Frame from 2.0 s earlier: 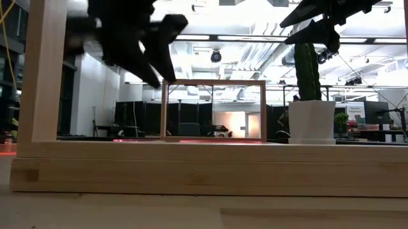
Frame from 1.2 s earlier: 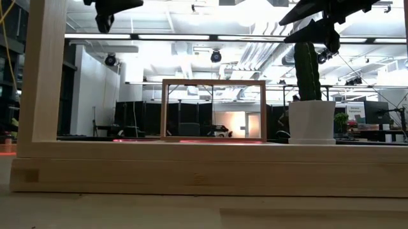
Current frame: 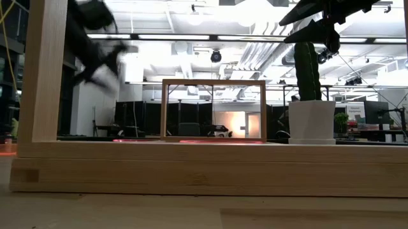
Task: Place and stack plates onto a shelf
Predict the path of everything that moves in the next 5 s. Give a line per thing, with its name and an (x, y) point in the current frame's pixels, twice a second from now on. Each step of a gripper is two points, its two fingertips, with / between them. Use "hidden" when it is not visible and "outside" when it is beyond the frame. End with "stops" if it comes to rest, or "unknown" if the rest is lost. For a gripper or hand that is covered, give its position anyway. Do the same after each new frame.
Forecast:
translucent pink plate: (140, 142) (140, 142) (140, 142) (148, 132) (160, 115) (174, 93) (188, 71) (208, 118) (220, 132) (223, 136) (224, 139)
robot's left gripper: (117, 96)/(125, 90) (109, 136)/(118, 133) (111, 145)/(119, 143) (124, 137)/(124, 137) (129, 90)/(129, 90) (138, 21)/(138, 21) (160, 48)/(160, 48) (174, 118)/(174, 118) (186, 129)/(186, 129) (185, 130)/(191, 125) (176, 122)/(188, 113)

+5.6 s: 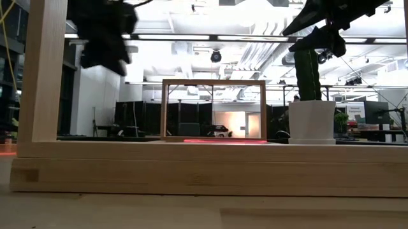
translucent orange plate: (20, 149) (20, 149) (20, 149) (20, 149) (21, 149) (23, 149) (72, 123) (150, 69) (200, 85) (242, 106) (232, 121)
robot's left gripper: (127, 76)/(131, 66) (82, 105)/(88, 101) (90, 112)/(103, 113) (57, 139)/(73, 140) (58, 151)/(75, 153) (73, 145)/(74, 145) (105, 109)/(105, 109) (135, 31)/(135, 31) (156, 64)/(156, 64) (179, 93)/(179, 93) (172, 101)/(172, 101)
robot's right gripper: (282, 36)/(288, 49) (282, 40)/(289, 52) (280, 47)/(287, 59) (281, 48)/(288, 59) stops

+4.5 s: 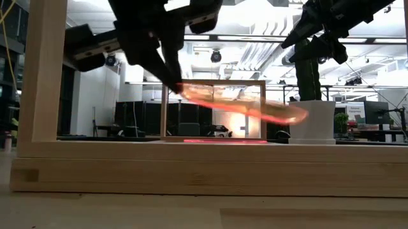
translucent orange plate: (242, 105) (233, 120) (227, 144) (226, 148) stops
translucent pink plate: hidden hidden hidden hidden hidden hidden hidden hidden hidden (25, 109) (108, 73)
robot's left gripper: (180, 91)/(180, 91) (172, 102)/(172, 102) (187, 88)/(174, 90) (157, 92)/(136, 90) (157, 43)/(155, 29) (101, 77)/(95, 66) (5, 140)/outside outside outside (39, 100)/(39, 100) (102, 61)/(102, 61)
robot's right gripper: (281, 48)/(289, 60) (282, 50)/(289, 61) (282, 50)/(289, 61) (282, 50)/(289, 61) (282, 50)/(290, 62) (282, 50)/(290, 62) (281, 54)/(289, 65) (280, 58)/(289, 68) stops

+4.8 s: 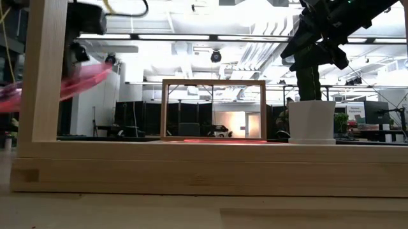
translucent pink plate: (51, 88) (173, 57) (215, 103) (217, 122) (223, 136) (225, 140) stops
robot's left gripper: (66, 79)/(66, 79) (141, 63)/(141, 63) (179, 109)/(179, 109) (180, 129)/(180, 129) (177, 133)/(185, 125) (182, 90)/(191, 77) outside outside (78, 7)/outside outside outside
robot's right gripper: (280, 58)/(289, 69) (281, 59)/(289, 69) (281, 60)/(290, 71) (281, 60)/(290, 71) (281, 60)/(290, 71) (280, 58)/(288, 69) (262, 10)/(265, 29) outside/(260, 8) outside/(261, 10) outside/(261, 14) outside/(262, 16)

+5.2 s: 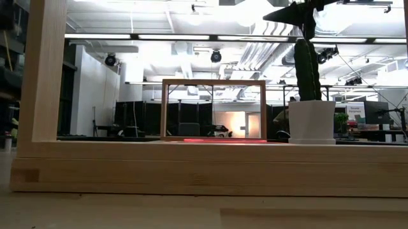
translucent orange plate: hidden hidden hidden (41, 84) (145, 66) (224, 88) (239, 111) (230, 128) (231, 146) stops
robot's left gripper: outside outside outside (35, 74)/(35, 74) (125, 61)/(125, 61) (196, 86)/(196, 86) (196, 99)/(196, 99) (195, 100)/(197, 98) (193, 78)/(200, 69) outside outside
robot's right gripper: outside/(262, 17) (260, 2)/(263, 19) (260, 5)/(263, 22) (261, 7)/(264, 24) (261, 10)/(264, 26) (262, 13)/(265, 29) (262, 14)/(265, 30) (262, 15)/(266, 31) (262, 15)/(266, 30) (260, 6)/(263, 23) (261, 7)/(264, 24)

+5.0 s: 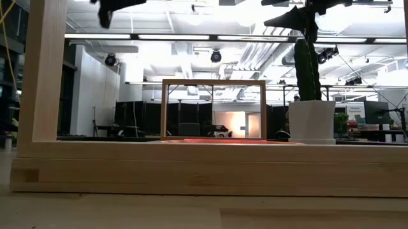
robot's left gripper: outside (124, 27)/(124, 27) (113, 41)/(113, 41) (110, 40)/(110, 40) (110, 41)/(110, 41) (107, 34)/(107, 34) (108, 53)/(108, 53) stops
robot's right gripper: (261, 7)/(264, 24) (261, 7)/(264, 24) (263, 5)/(265, 22) (286, 10)/(287, 26) (316, 36)/(316, 37) (323, 37)/(323, 37) (326, 46)/(326, 46) (325, 56)/(325, 56) (325, 54)/(325, 54) (320, 48)/(320, 48) (320, 55)/(320, 55)

